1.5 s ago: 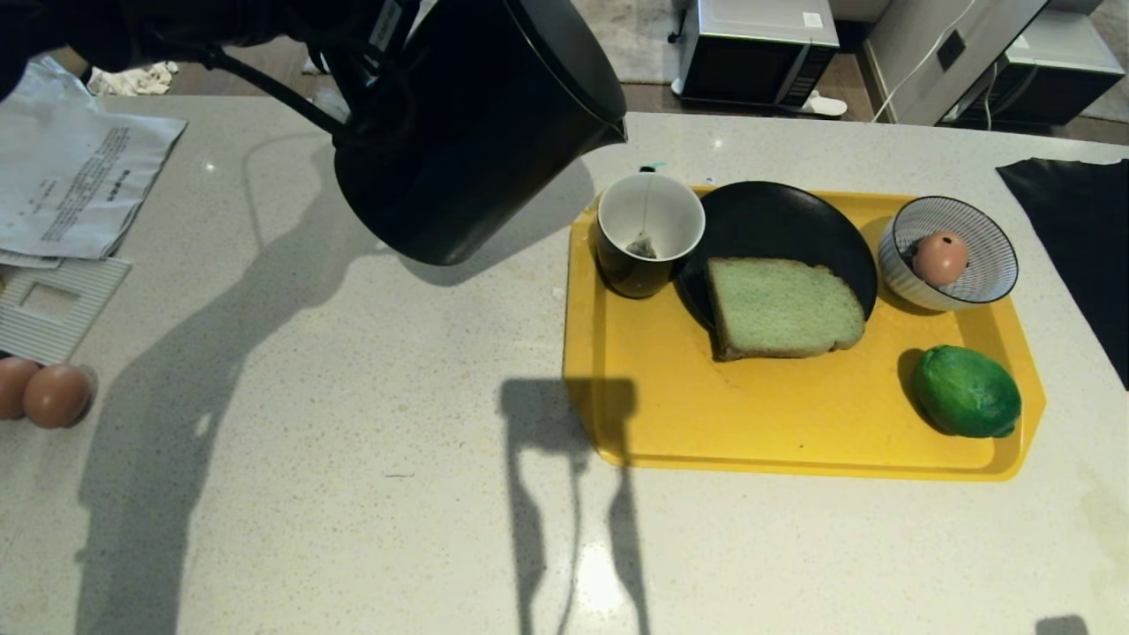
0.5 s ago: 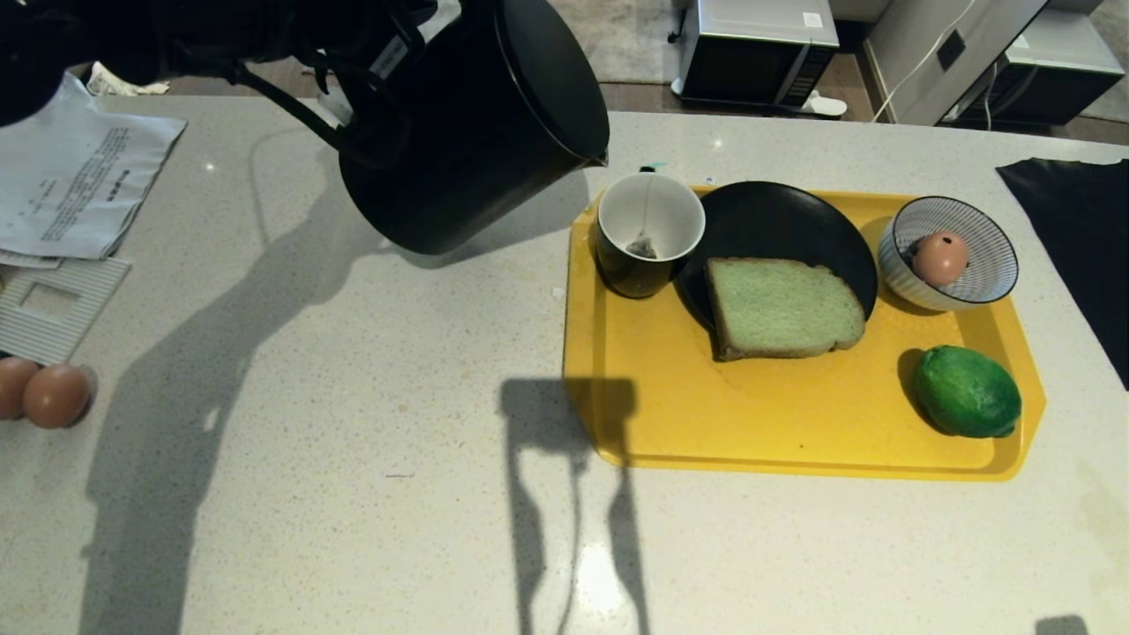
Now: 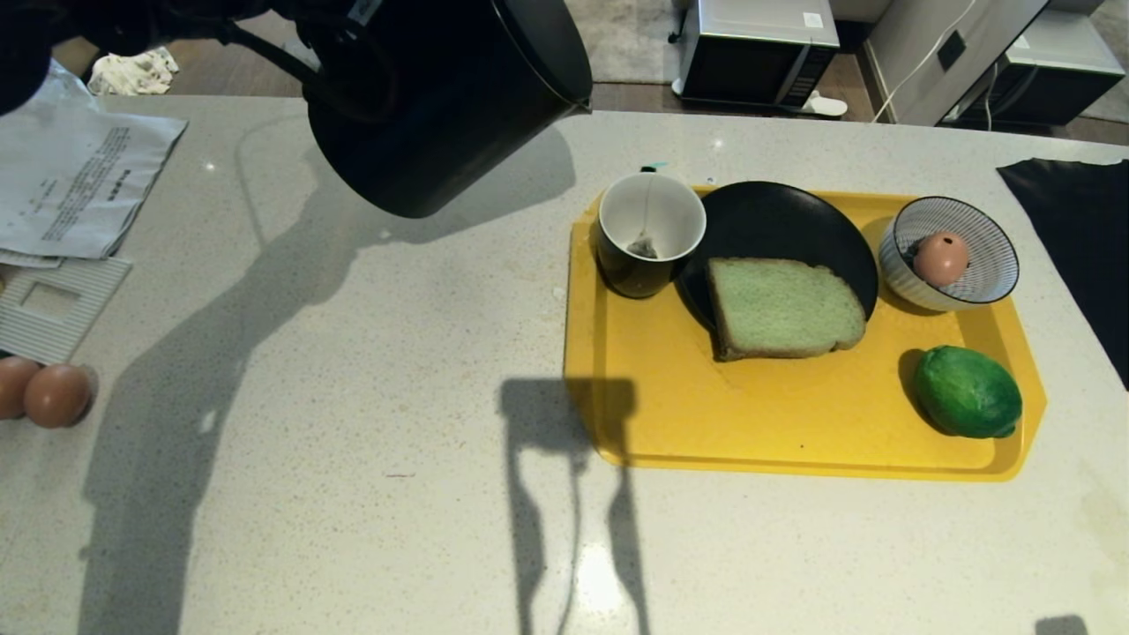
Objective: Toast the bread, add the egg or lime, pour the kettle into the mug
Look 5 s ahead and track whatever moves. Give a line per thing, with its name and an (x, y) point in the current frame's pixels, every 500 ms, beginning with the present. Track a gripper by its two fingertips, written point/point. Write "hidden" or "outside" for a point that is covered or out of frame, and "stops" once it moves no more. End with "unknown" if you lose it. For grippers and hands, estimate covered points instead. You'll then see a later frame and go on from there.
black electric kettle: (441, 69) (451, 70) (461, 70) (455, 105) (469, 104) (458, 92) (480, 102) (491, 111) (503, 119) (513, 123) (501, 113)

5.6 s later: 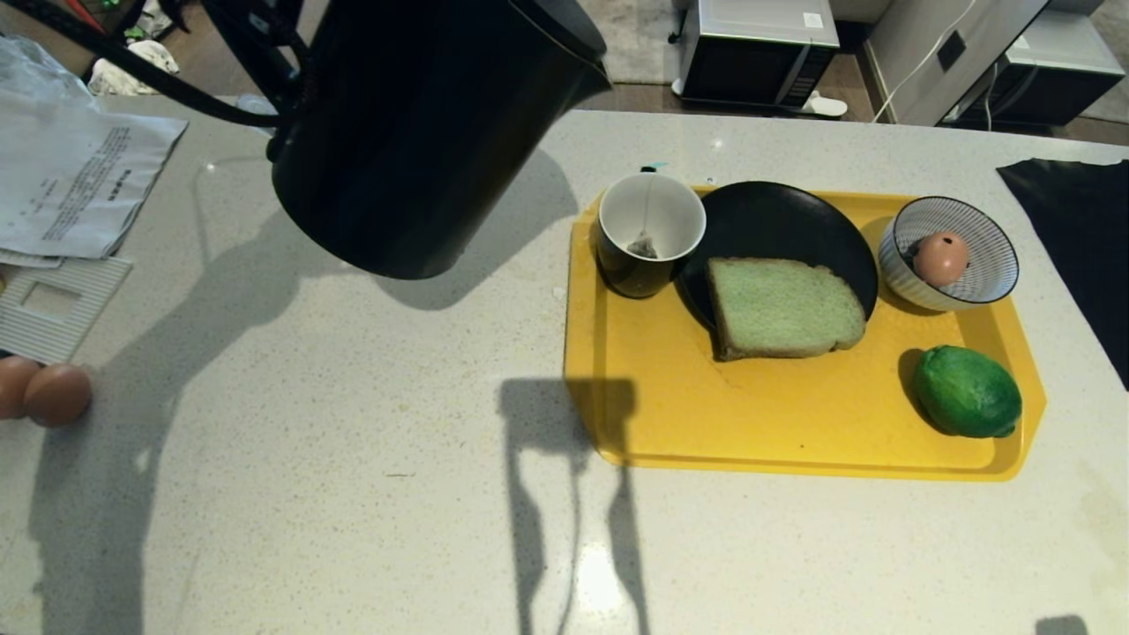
black electric kettle: (423, 99) (328, 103) (283, 190) (325, 238) (349, 217) (367, 182) (378, 189) (388, 207) stops
robot's left gripper: outside outside (97, 36)/(151, 55) (180, 159)/(221, 166) (229, 112)/(263, 116) (272, 125)/(300, 130) (293, 149)/(321, 155) (285, 161)/(334, 172) (253, 173)/(344, 194) (204, 223)/(309, 249) (135, 208)/(141, 210)

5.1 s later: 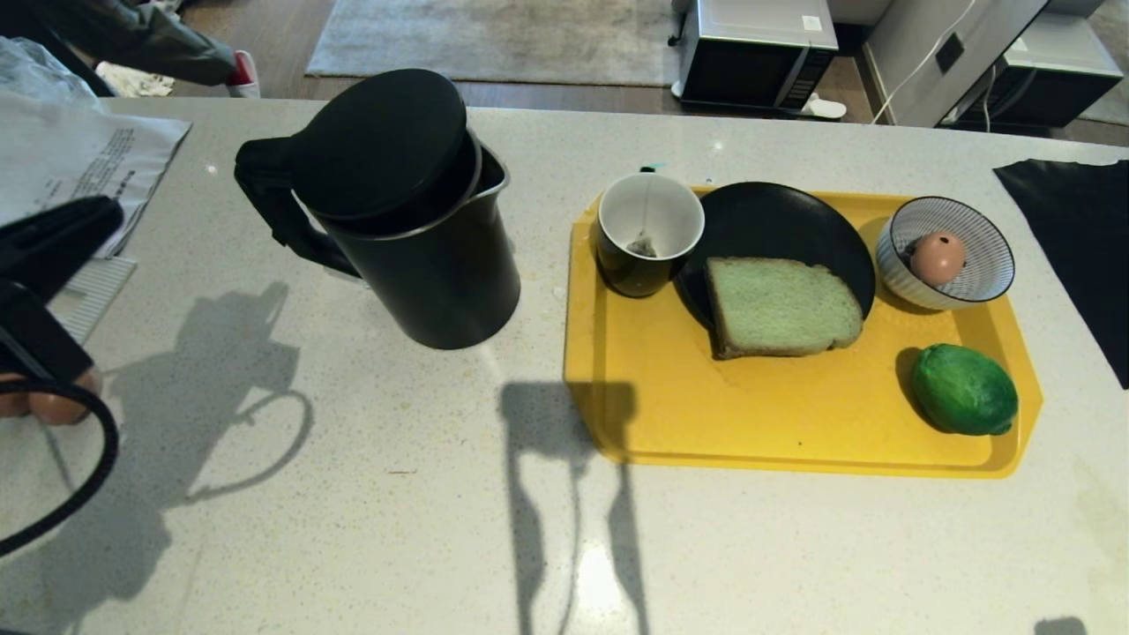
robot's left gripper: (106, 187)/(109, 188) outside outside outside (358, 70)/(361, 70) (388, 164)/(390, 164) (385, 166)/(388, 166) outside outside outside outside

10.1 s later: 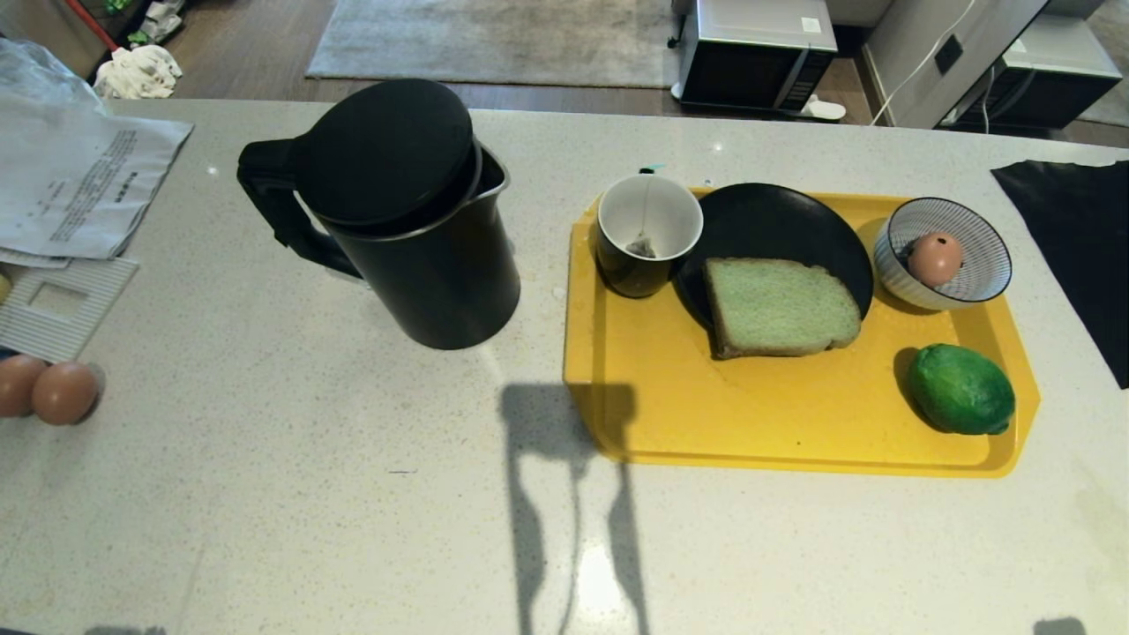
black electric kettle: (397, 212) (397, 212) (397, 212) (397, 212) (408, 222) (421, 235) (437, 258) (454, 286) (471, 314) stops

